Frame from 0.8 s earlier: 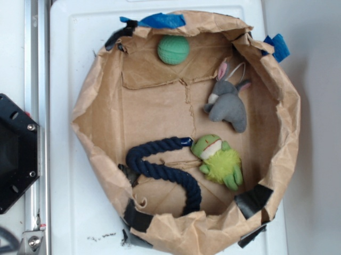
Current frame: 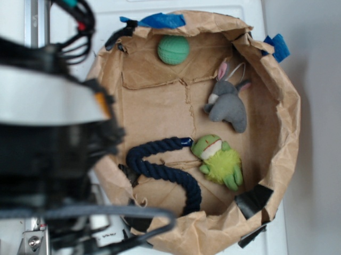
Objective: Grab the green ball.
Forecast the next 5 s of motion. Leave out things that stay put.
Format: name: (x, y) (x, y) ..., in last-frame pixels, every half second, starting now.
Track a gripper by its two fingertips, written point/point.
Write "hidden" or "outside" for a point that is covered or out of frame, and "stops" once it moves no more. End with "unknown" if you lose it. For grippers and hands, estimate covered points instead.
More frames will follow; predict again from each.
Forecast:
robot's right gripper: (74, 117)/(94, 197) (144, 118)/(198, 168) (148, 108)/(210, 144) (160, 99)/(214, 127) (170, 76)/(218, 97) (158, 68)/(205, 88) (148, 65)/(196, 76) (152, 67)/(199, 75) (156, 62)/(202, 70) (160, 45)/(205, 54) (163, 45)/(199, 58)

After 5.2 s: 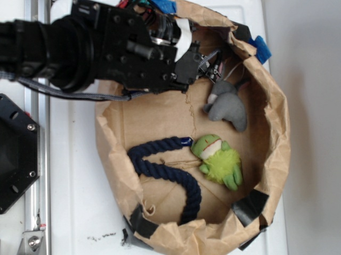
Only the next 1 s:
robot's right gripper: (167, 47)/(195, 57) (176, 49)/(192, 56) (162, 53)/(173, 60)

